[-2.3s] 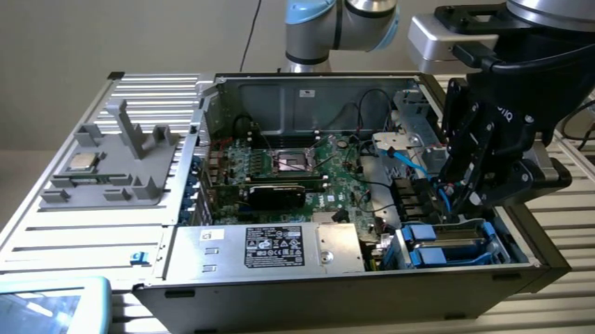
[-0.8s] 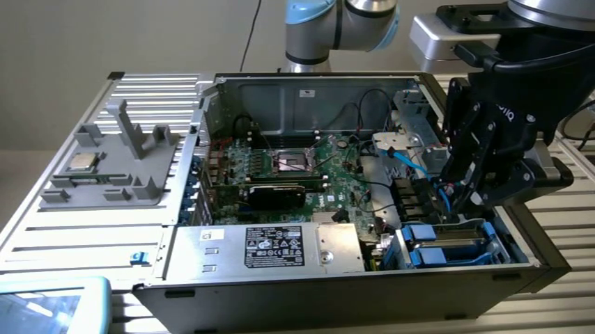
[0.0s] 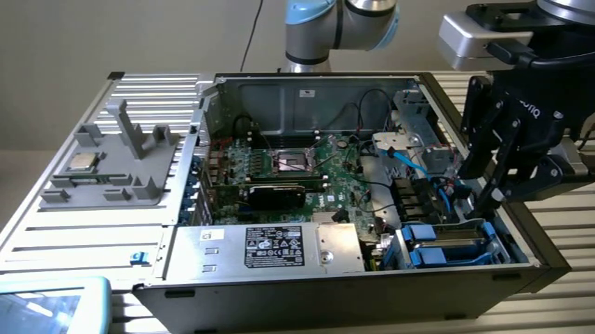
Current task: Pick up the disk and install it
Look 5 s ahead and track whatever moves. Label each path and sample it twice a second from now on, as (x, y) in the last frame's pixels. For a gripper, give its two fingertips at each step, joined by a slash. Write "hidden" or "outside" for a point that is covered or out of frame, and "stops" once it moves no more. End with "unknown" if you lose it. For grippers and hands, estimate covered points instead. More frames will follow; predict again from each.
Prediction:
gripper: (469, 178)/(485, 205) (481, 174)/(498, 200) (494, 171)/(513, 197) (501, 167)/(524, 198) (501, 167)/(526, 202) (496, 170)/(519, 204) (493, 170)/(514, 204) (487, 172)/(506, 205) (476, 168)/(493, 199) (471, 171)/(487, 202) (468, 174)/(481, 205)

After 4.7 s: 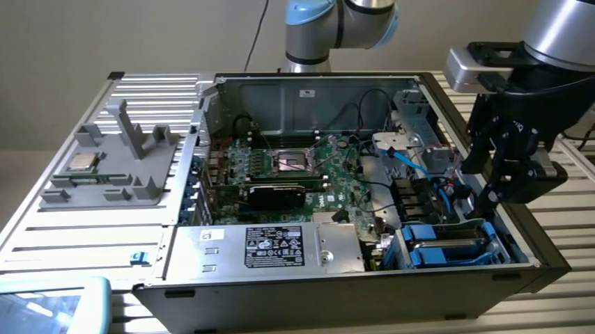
gripper: (470, 172)/(485, 204) (466, 174)/(479, 205) (462, 169)/(475, 199) (462, 169)/(474, 199) (463, 169)/(475, 199) (460, 168)/(471, 198) (457, 169)/(467, 198) (458, 169)/(466, 198) (459, 170)/(464, 199) (459, 170)/(462, 199) (457, 171)/(458, 199)

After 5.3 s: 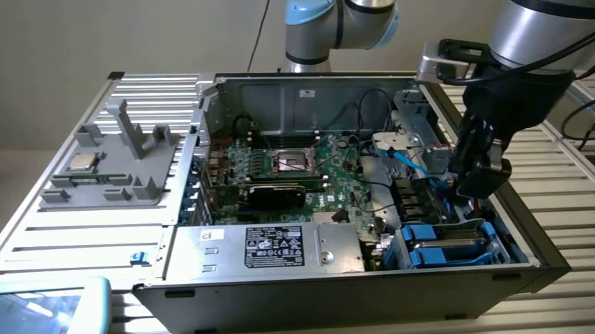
gripper: (456, 172)/(457, 200) (455, 174)/(454, 202) (453, 174)/(452, 202) (453, 174)/(452, 202) (452, 181)/(451, 197) (452, 181)/(451, 196) (452, 180)/(451, 193) (451, 181)/(451, 195) (455, 180)/(455, 193) (454, 181)/(454, 195) (450, 183)/(449, 196)

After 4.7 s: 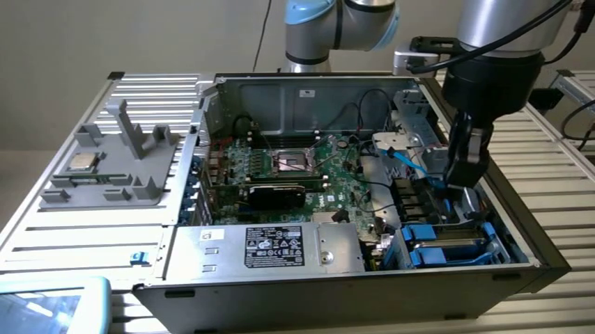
gripper: (452, 182)/(451, 195) (450, 183)/(448, 197) (449, 185)/(447, 198) (448, 188)/(446, 201) (449, 188)/(446, 201) (449, 188)/(447, 201) (450, 184)/(447, 204) (452, 181)/(449, 201) (458, 173)/(455, 194) (464, 164)/(461, 184) (473, 159)/(471, 180)

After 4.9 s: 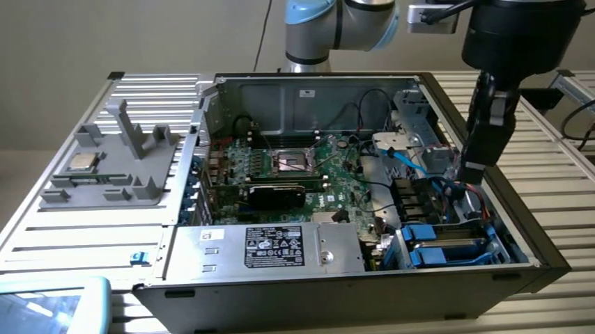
gripper: (471, 158)/(469, 179) (478, 163)/(476, 185) (478, 163)/(477, 186) (478, 163)/(477, 186) (478, 163)/(477, 186) (478, 163)/(478, 185) (477, 163)/(479, 187) (476, 166)/(480, 191) (471, 168)/(475, 193) (469, 169)/(474, 194) (471, 172)/(477, 197)

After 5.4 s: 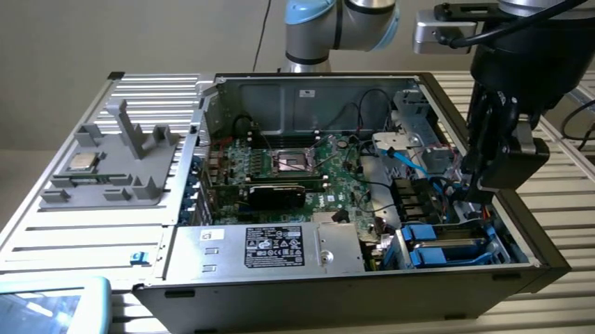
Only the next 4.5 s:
gripper: (471, 173)/(478, 198) (469, 170)/(476, 196) (466, 167)/(475, 193) (464, 163)/(475, 190) (463, 162)/(476, 189) (460, 161)/(472, 189) (463, 169)/(476, 198) (465, 176)/(478, 207) stops

